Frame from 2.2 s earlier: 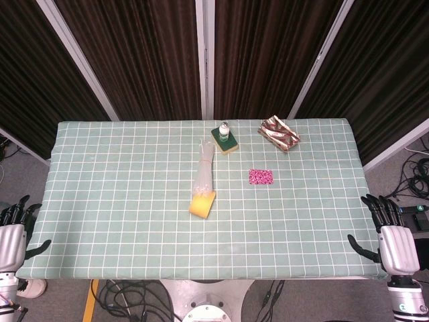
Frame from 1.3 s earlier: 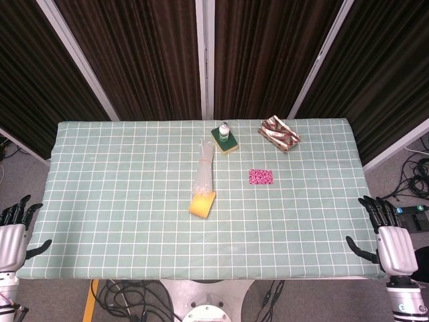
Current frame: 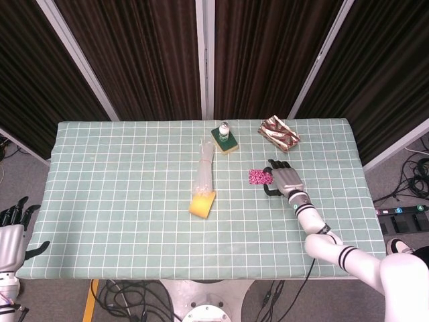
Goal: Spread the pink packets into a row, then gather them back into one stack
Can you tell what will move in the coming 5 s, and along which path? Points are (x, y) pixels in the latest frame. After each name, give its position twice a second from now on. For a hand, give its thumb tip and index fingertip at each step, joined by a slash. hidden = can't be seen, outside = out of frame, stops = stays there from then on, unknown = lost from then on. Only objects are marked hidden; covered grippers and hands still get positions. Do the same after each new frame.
pink patterned packet: (261, 176) (261, 177) (261, 180) (262, 192) (263, 197) (263, 197) (264, 198) (265, 201) (265, 201) (266, 209) (266, 209)
pink patterned packet: (261, 176) (261, 177) (261, 178) (261, 184) (261, 186) (261, 186) (262, 188) (265, 194) stops
right robot hand: (265, 185)/(263, 171) (258, 185)/(258, 171) (257, 188)/(256, 175) (260, 200)/(258, 187) (262, 201)/(261, 186) (258, 193)/(258, 178) (260, 198)/(259, 183) (265, 203)/(263, 189) (264, 209)/(263, 195) (267, 218)/(264, 203) (269, 218)/(267, 202)

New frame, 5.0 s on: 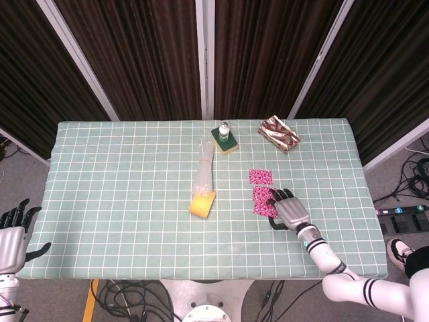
pink patterned packet: (261, 176) (261, 176) (261, 176) (261, 176) (261, 176) (261, 176) (261, 176) (260, 176) (261, 176) (262, 178) (266, 191)
left robot hand: (50, 243)/(41, 208) (50, 245)/(40, 209) (50, 245)/(40, 209) (49, 246)/(39, 211) (49, 246)/(40, 210) (47, 247)/(37, 212) (45, 249)/(35, 213) (45, 249)/(35, 214) (45, 250)/(35, 214) (46, 249)/(36, 213) (48, 247)/(39, 211)
right robot hand: (269, 217)/(267, 202) (264, 220)/(262, 206) (266, 217)/(264, 202) (261, 216)/(259, 201) (263, 213)/(260, 196) (263, 191)/(260, 170) (264, 185)/(260, 165) (264, 185)/(261, 167) (265, 185)/(262, 167) (267, 186)/(264, 168) (271, 201)/(270, 183)

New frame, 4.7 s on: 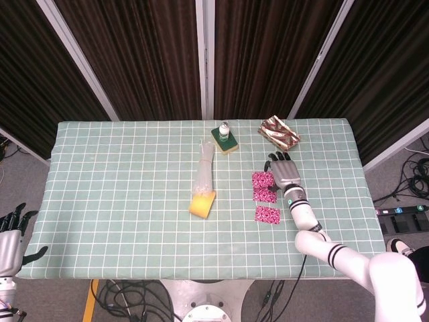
pink patterned packet: (265, 195) (265, 195) (265, 195) (265, 195) (265, 195) (265, 195) (265, 195) (265, 194) (266, 193) (266, 197) (266, 213)
pink patterned packet: (263, 179) (269, 202) (269, 211) (267, 213) stops
right robot hand: (269, 188)/(265, 170) (274, 212)/(273, 194) (272, 221)/(273, 204) (270, 223)/(269, 204) (271, 220)/(269, 200) (269, 212)/(269, 191) (264, 204)/(264, 185) (263, 203)/(263, 184) (264, 201)/(264, 184) (264, 206)/(263, 188) (265, 222)/(265, 205)

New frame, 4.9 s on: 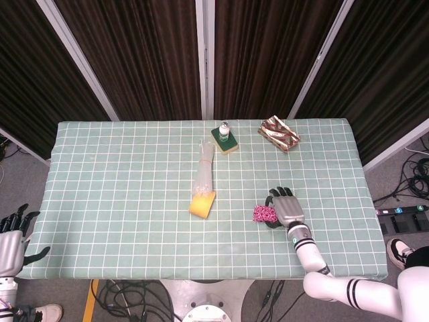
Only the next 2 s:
right robot hand: (266, 222)/(266, 205) (262, 223)/(263, 205) (268, 217)/(269, 194) (283, 213)/(285, 184) (319, 215)/(330, 176)

